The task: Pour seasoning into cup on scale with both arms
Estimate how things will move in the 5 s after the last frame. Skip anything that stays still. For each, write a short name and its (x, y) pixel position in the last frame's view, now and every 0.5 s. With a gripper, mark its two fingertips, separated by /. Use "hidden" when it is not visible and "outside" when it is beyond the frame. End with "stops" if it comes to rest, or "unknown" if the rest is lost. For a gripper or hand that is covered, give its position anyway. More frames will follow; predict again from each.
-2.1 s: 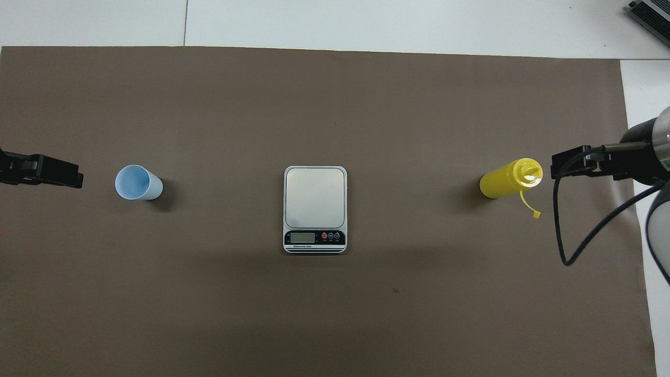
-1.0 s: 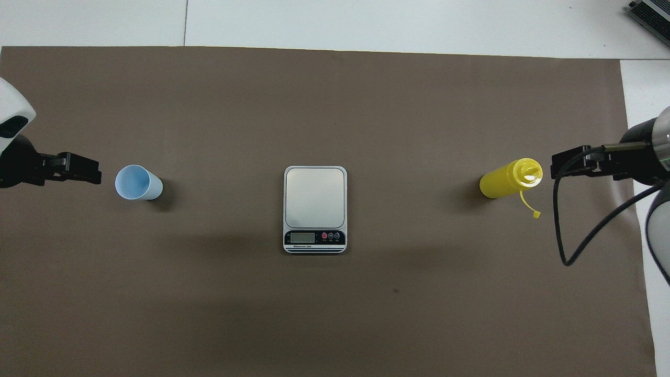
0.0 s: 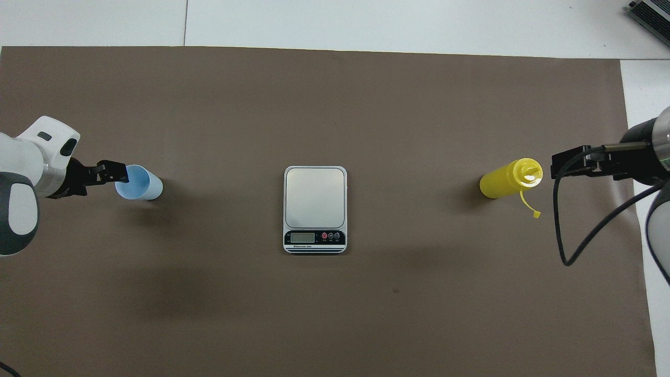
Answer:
light blue cup: (137, 182) (138, 182) (136, 181) (126, 173) (159, 170) (210, 171) (262, 178) (295, 185) (305, 189) (308, 190) (310, 192)
robot's left gripper: (122, 177)/(83, 189) (138, 183)/(101, 195) (128, 189)/(119, 191) (106, 174)/(105, 174) (146, 169)/(145, 170) (189, 172)/(188, 172) (251, 179)/(250, 180) (278, 182)/(277, 182) (291, 188)/(290, 188) stops

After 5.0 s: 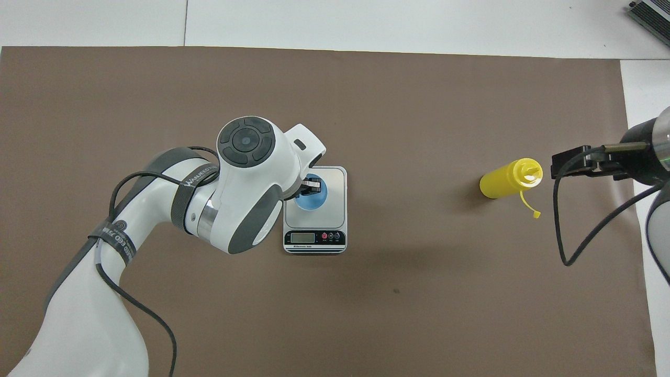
robot's left gripper: (295, 191)/(294, 191) (298, 187)/(294, 187) (310, 185)/(276, 185) (268, 166)/(223, 167) (153, 159)/(101, 152) (104, 171)/(49, 164) (93, 181)/(35, 174) (65, 181)/(3, 175) (68, 185)/(7, 178) (62, 185)/(1, 179) (54, 185)/outside
robot's right gripper: (615, 172)/(556, 171) (615, 172)/(556, 171) (615, 172)/(556, 171) (615, 172)/(556, 171) (615, 172)/(556, 171) (615, 172)/(556, 171) (615, 173)/(556, 172) (620, 175)/(562, 174) (617, 182)/(571, 193) (591, 189)/(561, 209) (553, 197)/(533, 221)

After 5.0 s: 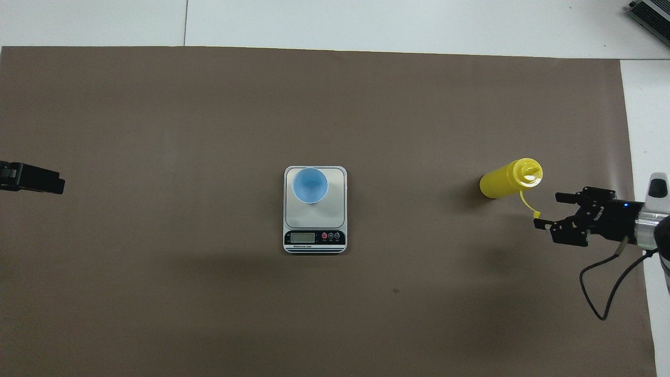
yellow squeeze bottle: (511, 178) (511, 178) (511, 178) (510, 175) (511, 173) (509, 172) (509, 169) (511, 163) (518, 148) (526, 132) (502, 125)
robot's left gripper: (54, 185)/outside (53, 185)/outside (53, 185)/outside (53, 185)/outside (53, 185)/outside (53, 185)/outside (53, 185)/outside (57, 183)/outside (62, 183)/(1, 179) (62, 185)/(1, 182) (42, 185)/outside
robot's right gripper: (556, 197)/(536, 221) (537, 191)/(518, 219) (527, 181)/(507, 210) (518, 173)/(498, 202) (520, 164)/(498, 190) (518, 155)/(495, 180) (506, 154)/(486, 179) (503, 149)/(491, 163) (520, 133)/(509, 150) (522, 122)/(511, 142) (499, 115)/(489, 135)

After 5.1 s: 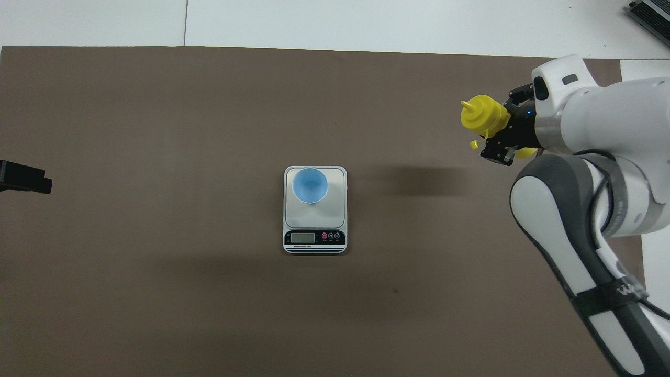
yellow squeeze bottle: (496, 125) (453, 132) (415, 134) (390, 138) (373, 144) (366, 146) (366, 146) (367, 145) (367, 145) (375, 142) (388, 138)
robot's right gripper: (493, 114)/(484, 135) (455, 118)/(449, 140) (400, 121)/(403, 143) (379, 127)/(386, 146) (364, 130)/(372, 149) (358, 133)/(366, 151) (360, 133)/(369, 150) (360, 133)/(370, 150) (361, 132)/(370, 149) (362, 127)/(372, 145) (379, 120)/(385, 140)

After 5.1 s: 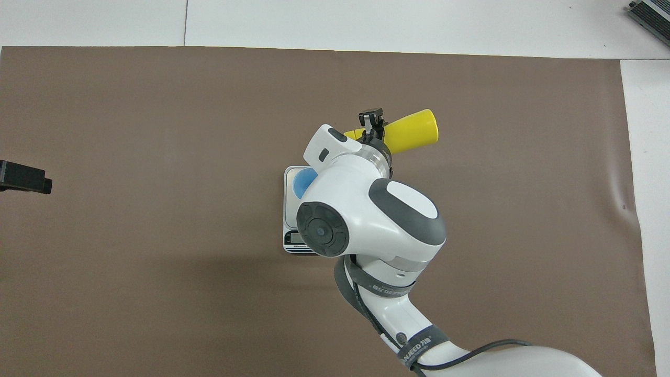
yellow squeeze bottle: (390, 137) (420, 141) (448, 146) (480, 144) (478, 161) (484, 174) (488, 182) (490, 186) (492, 188) (494, 189) (501, 192)
robot's right gripper: (384, 122)/(388, 142) (416, 127)/(413, 149) (442, 135)/(435, 157) (476, 139)/(470, 160) (460, 154)/(454, 173) (473, 165)/(466, 183) (476, 172)/(469, 189) (478, 177)/(471, 194) (480, 176)/(473, 195) (491, 166)/(478, 202) (512, 170)/(502, 207)

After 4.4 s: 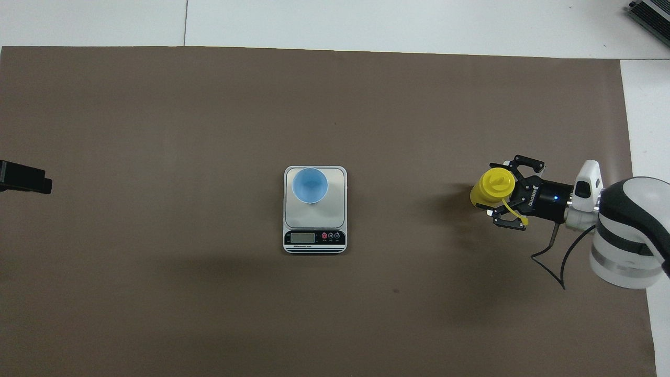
robot's right gripper: (490, 166)/(477, 203) (509, 169)/(498, 207) (540, 168)/(535, 208) (574, 147)/(567, 191) (562, 142)/(547, 187) (554, 138)/(524, 174) (554, 149)/(509, 167) (553, 153)/(499, 161) (560, 172)/(506, 171) (570, 179)/(516, 176) (579, 173)/(523, 175)

